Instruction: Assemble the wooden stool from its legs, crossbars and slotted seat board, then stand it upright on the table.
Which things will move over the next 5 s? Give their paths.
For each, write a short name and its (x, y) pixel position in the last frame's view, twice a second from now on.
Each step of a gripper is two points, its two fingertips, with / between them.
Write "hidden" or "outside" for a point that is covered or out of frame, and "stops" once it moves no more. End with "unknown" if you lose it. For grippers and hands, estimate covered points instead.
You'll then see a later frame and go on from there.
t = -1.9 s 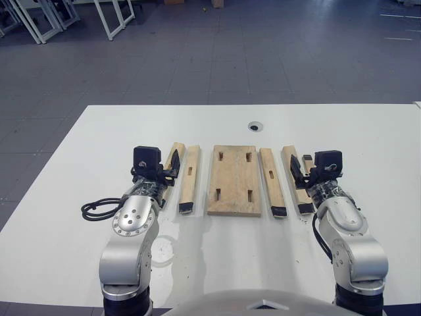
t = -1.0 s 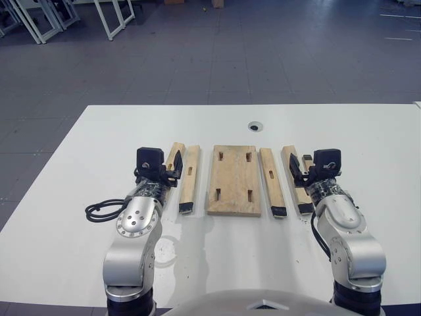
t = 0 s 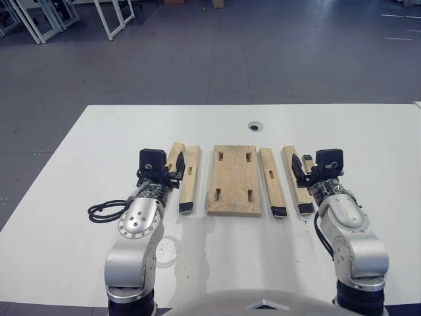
short wooden crossbar with black ends: (311, 173) (311, 173) (311, 173) (314, 173) (330, 171) (278, 150) (231, 141) (222, 151) (219, 154) (159, 134) (158, 142)
left gripper: (149, 153)/(182, 151) (146, 155)/(178, 153) (147, 154)/(179, 152) (152, 150)/(184, 148) (152, 151)/(184, 149) (188, 147)/(204, 139) (214, 144)/(218, 131) (216, 142)/(220, 133) (217, 141)/(221, 135) (157, 125)/(161, 118) (155, 131)/(161, 129)
right gripper: (293, 153)/(325, 154) (320, 171)/(349, 169) (318, 200)/(340, 197) (310, 189)/(329, 186) (328, 184)/(339, 182) (281, 166)/(292, 162) (238, 159)/(249, 152) (229, 169)/(239, 161) (225, 171)/(236, 163) (237, 188)/(253, 176) (235, 190)/(253, 176)

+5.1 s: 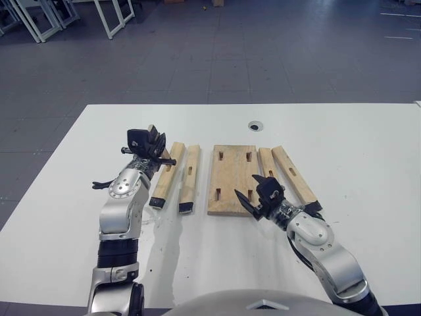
short wooden crossbar with black ends: (161, 145) (160, 150) (161, 152) (162, 156) (163, 161) (163, 167) stops
wooden leg with slot and black tip: (168, 174) (168, 174) (168, 174) (169, 177) (170, 183) (172, 188) stops
left gripper: (158, 134)/(164, 133) (156, 138)/(163, 137) (157, 140)/(165, 140) (157, 144)/(166, 143) (154, 148)/(167, 146) (152, 151)/(168, 148) (134, 112)/(156, 108) (116, 69)/(143, 65) (134, 131)/(159, 128) (146, 199)/(173, 198) (157, 213)/(177, 213)

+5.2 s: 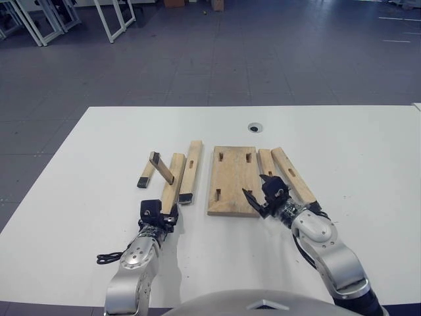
short wooden crossbar with black ends: (162, 169) (176, 117) (189, 65) (201, 64) (211, 76) (219, 87) (246, 87) (257, 98) (263, 112) stops
wooden leg with slot and black tip: (172, 188) (202, 136) (232, 84) (248, 80) (256, 92) (263, 103) (283, 104) (290, 111) (293, 121) stops
left gripper: (162, 205)/(176, 204) (188, 170)/(198, 165) (213, 135)/(220, 127) (225, 137)/(231, 130) (229, 148)/(235, 142) (227, 160)/(235, 163) (211, 165)/(225, 178) (208, 163)/(222, 181) (210, 159)/(221, 183) (214, 166)/(222, 192) (217, 177)/(224, 202)
right gripper: (242, 188)/(259, 174) (238, 150)/(248, 148) (233, 112)/(236, 121) (233, 95)/(238, 115) (230, 107)/(230, 117) (235, 117)/(232, 124) (256, 115)/(255, 121) (263, 124)/(265, 126) (266, 136)/(272, 134) stops

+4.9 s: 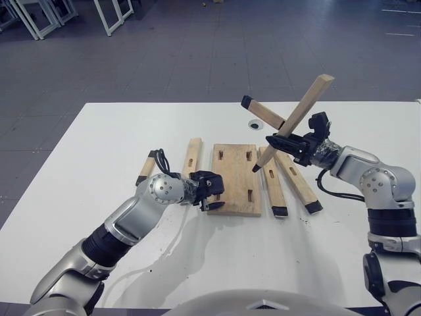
slotted wooden seat board: (234, 180) (234, 180) (227, 223) (227, 224) (227, 224) (226, 222) (225, 216) (224, 209) stops
short wooden crossbar with black ends: (264, 114) (264, 114) (247, 129) (261, 159) (264, 162) (259, 166) (246, 161) (243, 153) (244, 151) stops
wooden leg with slot and black tip: (293, 122) (293, 122) (280, 137) (291, 169) (294, 176) (288, 179) (276, 169) (272, 159) stops
left gripper: (218, 178)/(225, 203) (212, 176)/(218, 198) (200, 194)/(199, 220) (196, 194)/(201, 217) (195, 194)/(201, 217) (195, 195)/(201, 219) (194, 195)/(202, 219) (193, 192)/(203, 216) (191, 188)/(202, 211) (181, 182)/(195, 205) (161, 184)/(176, 205)
right gripper: (266, 138)/(274, 134) (265, 138)/(274, 134) (253, 155)/(259, 149) (264, 183)/(272, 178) (264, 190)/(272, 184) (261, 193)/(271, 185) (252, 185)/(265, 176) (253, 180)/(265, 167) (258, 187)/(270, 165) (272, 193)/(286, 169) (299, 188)/(326, 170)

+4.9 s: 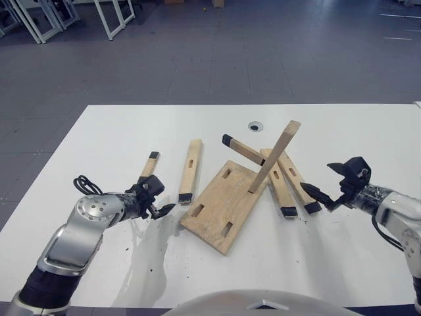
slotted wooden seat board: (225, 206) (225, 206) (243, 211) stops
short wooden crossbar with black ends: (245, 150) (245, 150) (239, 152) (238, 153) (238, 153) (238, 153) (238, 153) (238, 153) (238, 153) (235, 154) (233, 153)
wooden leg with slot and black tip: (273, 158) (273, 158) (270, 146) (269, 144) (269, 144) (269, 144) (269, 144) (269, 144) (269, 144) (266, 145) (262, 144)
wooden leg with slot and black tip: (295, 180) (295, 180) (306, 175) (317, 34) (214, 99) (194, 112) (174, 125) (162, 138) (183, 155) (191, 162) (190, 159)
left gripper: (160, 183)/(176, 205) (163, 186)/(180, 205) (199, 206)/(215, 226) (206, 176)/(220, 192) (219, 132)/(213, 146) (206, 131)/(203, 142) (194, 130)/(193, 138) (186, 133)/(189, 138) (200, 149)/(208, 159) (207, 157)/(213, 170) (206, 157)/(210, 169)
right gripper: (300, 183)/(327, 165) (297, 207)/(321, 193) (309, 191)/(324, 186) (313, 78)/(334, 75) (252, 152)/(263, 136) (255, 171)/(266, 154) (259, 190)/(270, 173) (263, 209)/(274, 191) (270, 227)/(280, 206) stops

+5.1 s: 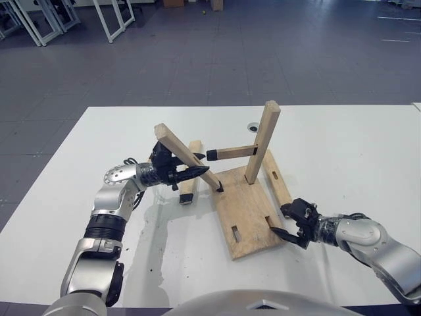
slotted wooden seat board: (245, 211) (242, 213) (241, 213) (241, 213) (243, 212) (245, 209) (243, 208) (243, 203) (248, 198) stops
short wooden crossbar with black ends: (232, 153) (229, 154) (230, 155) (232, 156) (234, 155) (237, 153) (235, 151) (234, 148) (241, 143) stops
wooden leg with slot and black tip: (262, 144) (259, 144) (260, 145) (262, 146) (264, 146) (267, 144) (264, 142) (263, 137) (269, 134) stops
wooden leg with slot and black tip: (190, 159) (192, 155) (196, 154) (201, 154) (203, 154) (207, 152) (205, 151) (205, 147) (212, 142) stops
left gripper: (205, 156)/(210, 168) (205, 155)/(210, 166) (209, 155)/(214, 166) (213, 156)/(218, 167) (215, 156)/(220, 167) (218, 153)/(223, 165) (217, 153)/(222, 164) (216, 149)/(222, 161) (222, 144)/(228, 155) (213, 167)/(210, 188) (153, 49)/(181, 67)
right gripper: (270, 228)/(280, 207) (267, 228)/(278, 207) (265, 228)/(277, 206) (252, 201)/(262, 188) (230, 155)/(239, 152) (228, 148)/(238, 144) (252, 158)/(258, 152) (258, 164)/(263, 157) (241, 213)/(245, 205) (235, 223)/(241, 209) (251, 206)/(260, 195)

